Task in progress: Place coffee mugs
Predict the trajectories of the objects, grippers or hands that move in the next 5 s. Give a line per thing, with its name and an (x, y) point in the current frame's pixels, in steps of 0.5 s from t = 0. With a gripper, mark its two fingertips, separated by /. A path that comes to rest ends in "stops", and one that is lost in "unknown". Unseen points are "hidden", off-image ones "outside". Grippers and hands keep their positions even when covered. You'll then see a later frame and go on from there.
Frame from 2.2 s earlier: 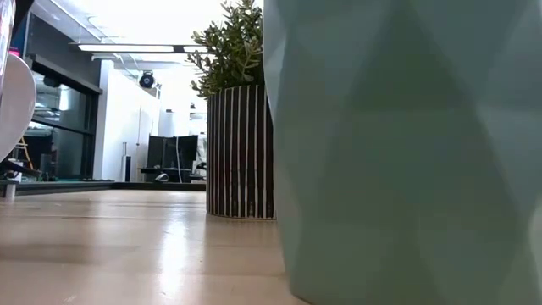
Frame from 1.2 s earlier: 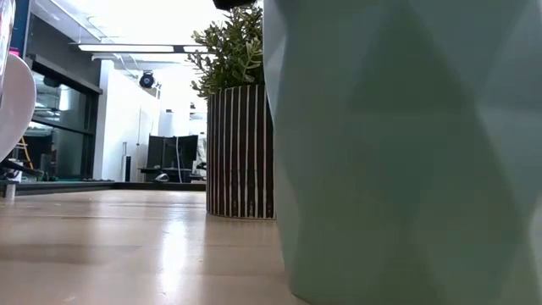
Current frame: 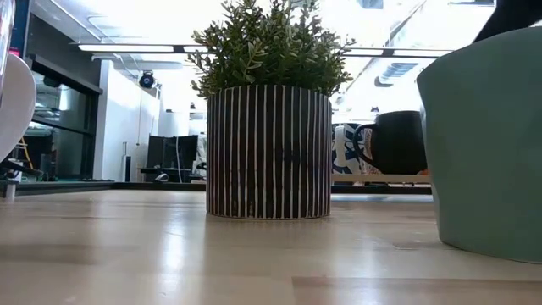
green faceted mug: (503, 146) (503, 146) (503, 146) (502, 146) (501, 147) (483, 112) (431, 55) (371, 56) (348, 100) (346, 127) (345, 138)
robot's left gripper: outside outside (72, 66)/(68, 64) (113, 74)/(109, 73) (123, 79)/(120, 78) (126, 76)/(123, 75) (125, 77)/(122, 75) (126, 76)/(123, 75) (130, 72)/(128, 70) stops
robot's right gripper: (467, 73)/(466, 74) (465, 30)/(452, 43) (434, 71)/(428, 81) (478, 82)/(462, 95) (483, 165)/(466, 169) (440, 176)/(439, 176) (411, 37)/(411, 37) (357, 65)/(357, 65) (339, 114)/(339, 114) (338, 134)/(338, 134) (341, 144)/(341, 144)

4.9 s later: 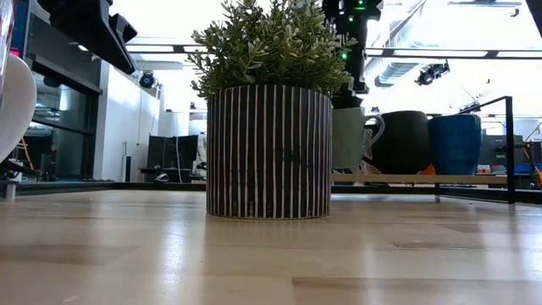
robot's left gripper: (130, 72)/(127, 70) (130, 72)/(127, 70) (130, 72)/(127, 70) (130, 72)/(127, 70) (122, 68)/(119, 66) (39, 44)/(28, 34) outside outside outside outside outside
robot's right gripper: (340, 143)/(340, 143) (340, 148)/(341, 148) (341, 149)/(344, 147) (341, 101)/(345, 103) (413, 21)/(410, 31) outside outside outside/(472, 7) (474, 6)/(464, 14) stops

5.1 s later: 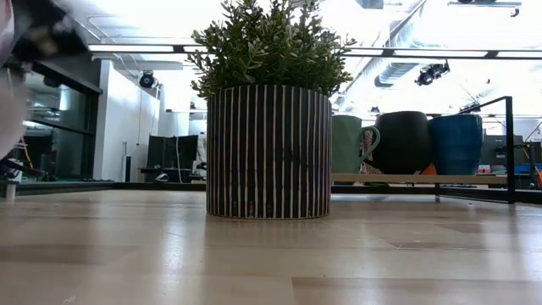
red and white patterned mug: (3, 89) (0, 64) hidden hidden hidden hidden hidden hidden hidden (91, 164) (89, 167)
robot's left gripper: outside outside outside outside outside outside outside outside outside (16, 135)/(16, 135) outside
robot's right gripper: (475, 9)/(465, 17) (481, 9)/(471, 17) (501, 2)/(487, 11) (500, 2)/(487, 11) (500, 2)/(486, 11) (492, 2)/(479, 10) (492, 2)/(479, 10) (492, 3)/(479, 11) (493, 3)/(480, 11) outside/(478, 8) outside/(465, 9)

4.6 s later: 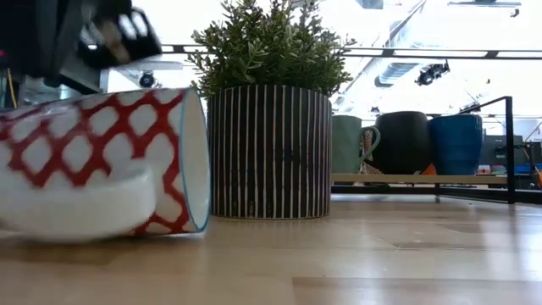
red and white patterned mug: (91, 164) (88, 168) (88, 168) (88, 168) (88, 168) (88, 168) (96, 156) (98, 160) (117, 131) (153, 88) (186, 99)
robot's left gripper: (12, 90)/(12, 90) outside outside outside outside outside (28, 129)/outside (37, 129)/outside (27, 122)/outside (35, 130)/outside (68, 190)/(21, 200)
robot's right gripper: outside/(478, 8) (471, 14)/(460, 23) (403, 80)/(401, 92) (296, 143)/(315, 154) (210, 126)/(236, 139) (171, 167)/(201, 177) (142, 155)/(172, 166) (159, 179)/(189, 187) (135, 155)/(167, 168) (55, 65)/(93, 88) (116, 107)/(136, 117)

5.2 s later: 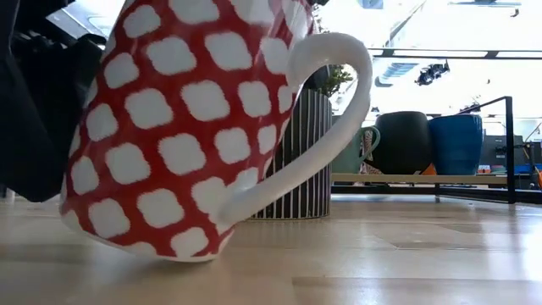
red and white patterned mug: (199, 114) (216, 110) (228, 117) (236, 120) stops
robot's left gripper: (96, 187)/(56, 195) (119, 186)/(86, 193) (133, 204)/(104, 213) (42, 238)/outside (17, 236)/outside outside outside outside outside stops
robot's right gripper: (117, 119)/(136, 129) (132, 136)/(151, 145) (164, 117)/(180, 126) (170, 92)/(186, 104) outside outside (525, 13)/(511, 18) (439, 164)/(439, 158) (412, 76)/(407, 77) (375, 11)/(375, 19) outside

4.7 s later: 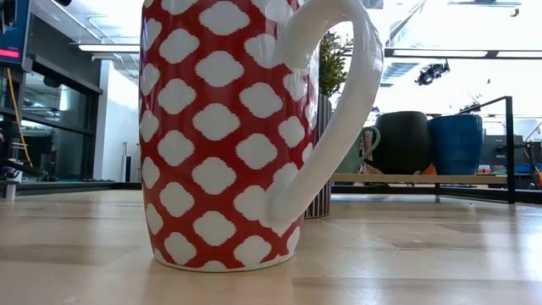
red and white patterned mug: (237, 120) (237, 120) (237, 120) (245, 120) (261, 119) stops
robot's right gripper: outside outside outside outside/(217, 8) (227, 45)/(226, 64) outside outside outside outside (321, 6)/(281, 61) (341, 48)/(287, 92)

